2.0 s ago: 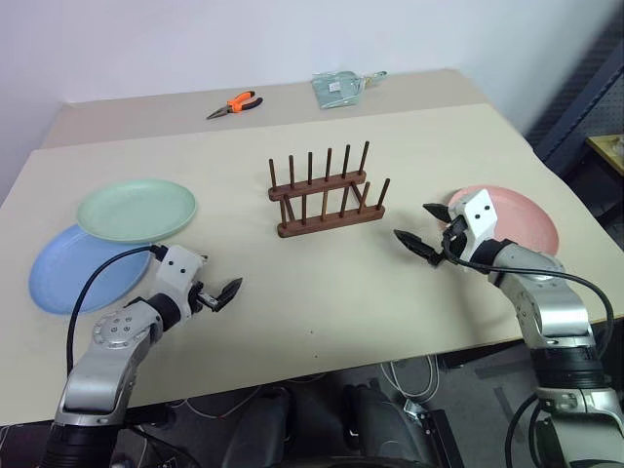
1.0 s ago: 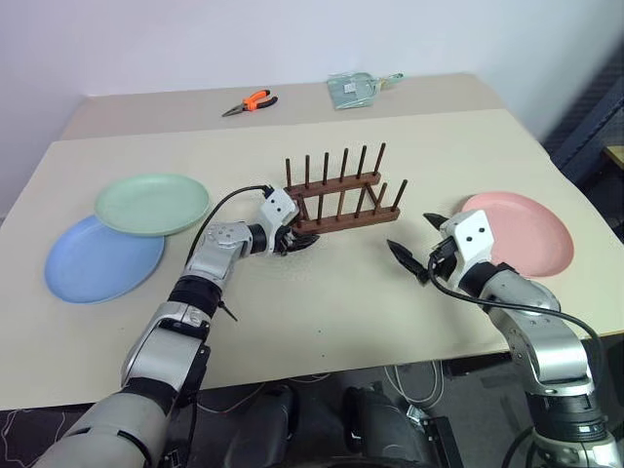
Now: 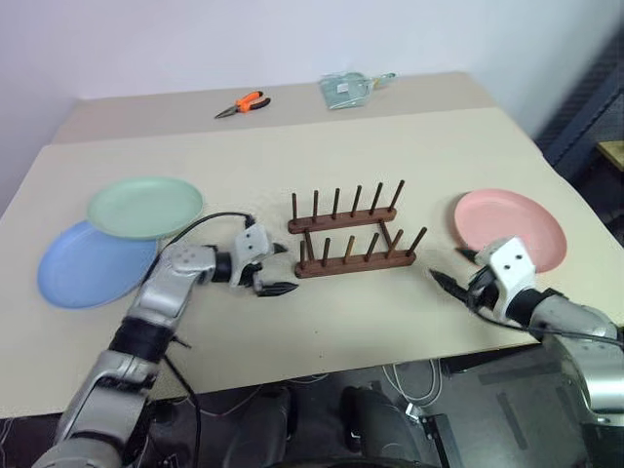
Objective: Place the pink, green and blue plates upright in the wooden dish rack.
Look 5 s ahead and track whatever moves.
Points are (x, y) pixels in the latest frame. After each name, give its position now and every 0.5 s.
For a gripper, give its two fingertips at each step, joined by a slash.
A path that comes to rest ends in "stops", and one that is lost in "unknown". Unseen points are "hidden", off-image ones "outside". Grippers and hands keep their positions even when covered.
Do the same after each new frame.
wooden dish rack: (354, 237) (362, 235) (354, 208) (351, 202) stops
pink plate: (510, 231) (519, 236) (516, 235) (510, 216) (502, 186) (459, 124) (429, 131) (410, 153) (408, 164) stops
green plate: (145, 208) (158, 204) (157, 205) (155, 205) (153, 206) (153, 206) (154, 205) (154, 205) (153, 204) (160, 201) (190, 181)
blue plate: (98, 261) (110, 254) (109, 255) (107, 257) (106, 258) (106, 258) (106, 257) stops
left gripper: (298, 286)/(288, 249) (333, 287)/(330, 280) (325, 251)/(321, 247) (325, 246)/(320, 242) (331, 251)/(326, 245) (330, 250)/(325, 245) (325, 252)/(320, 247) (314, 244)/(302, 237) (245, 207)/(213, 197) (119, 208)/(109, 210) (163, 198)/(160, 204)
right gripper: (429, 269)/(456, 249) (397, 270)/(402, 265) (396, 244)/(402, 241) (424, 231)/(442, 218) (449, 211)/(462, 202) (436, 151)/(449, 147) (423, 139)/(429, 135) (417, 130)/(428, 120) (409, 135)/(450, 99) (296, 241)/(311, 186) (289, 252)/(303, 197)

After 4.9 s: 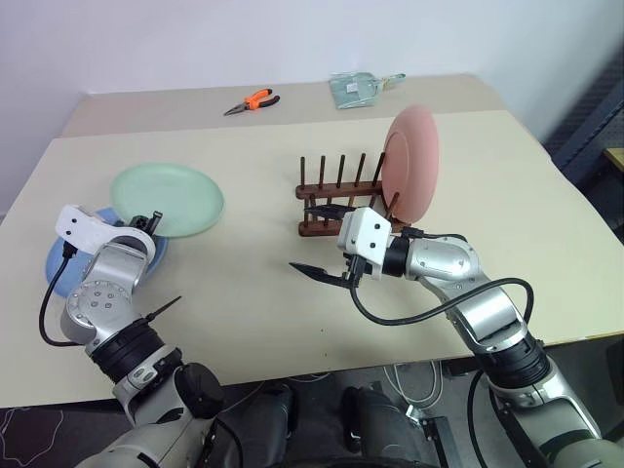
wooden dish rack: (353, 201) (349, 201) (348, 201) (346, 201) (344, 201) (344, 201) (343, 201) (343, 202) (346, 202) (345, 202) (339, 202)
pink plate: (409, 165) (406, 163) (404, 163) (401, 162) (399, 162) (398, 162) (398, 162) (398, 162) (402, 164) (401, 163) (393, 162)
green plate: (167, 200) (284, 107) (293, 117) (322, 89) (340, 94) (346, 126) (351, 158) (352, 164) (357, 165) (355, 165) (352, 165)
blue plate: (107, 252) (101, 254) (98, 256) (97, 259) (94, 260) (94, 261) (94, 261) (92, 261) (108, 232) (187, 142) (280, 120)
left gripper: (142, 218)/(139, 224) (245, 117)/(243, 123) (272, 119)/(272, 126) (260, 191)/(237, 182) (270, 234)/(238, 216) (266, 228)/(231, 211) (262, 222)/(225, 207) (86, 256)/(59, 267) (85, 252)/(83, 257) (128, 150)/(128, 157) (208, 114)/(202, 121)
right gripper: (289, 263)/(303, 210) (292, 206)/(304, 148) (311, 178)/(307, 169) (321, 153)/(325, 146) (327, 138)/(336, 127) (329, 137)/(351, 112) (331, 137)/(366, 97) (276, 221)/(290, 159) (268, 238)/(277, 178) (278, 225)/(284, 175) (295, 167)/(293, 153)

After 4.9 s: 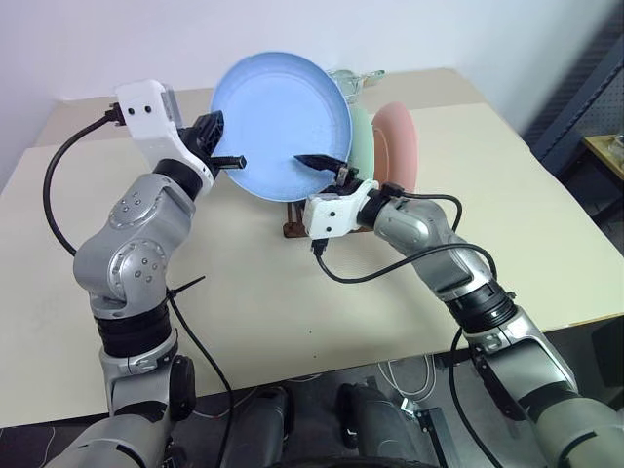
green plate: (349, 165) (362, 165) (373, 167) (372, 166) (371, 166) (370, 166) (369, 166) (369, 166) (375, 167) (373, 167) (356, 165)
blue plate: (281, 127) (276, 94) (286, 75) (296, 99) (307, 124) (309, 140) (305, 154) (301, 168) (308, 168) stops
left gripper: (220, 111)/(220, 118) (159, 125)/(129, 134) (156, 169)/(111, 173) (181, 184)/(140, 186) (206, 200)/(168, 199) (226, 215)/(190, 211) (249, 238)/(213, 225) (273, 260)/(237, 240) (307, 280)/(277, 252) (315, 292)/(286, 260) (318, 294)/(289, 262)
right gripper: (298, 172)/(293, 156) (281, 149)/(292, 141) (279, 123)/(301, 122) (287, 130)/(303, 129) (295, 137)/(305, 137) (305, 143)/(318, 135) (321, 154)/(347, 128) (337, 166)/(376, 120) (391, 224)/(394, 221) (383, 208)/(387, 203) (374, 200)/(377, 196)

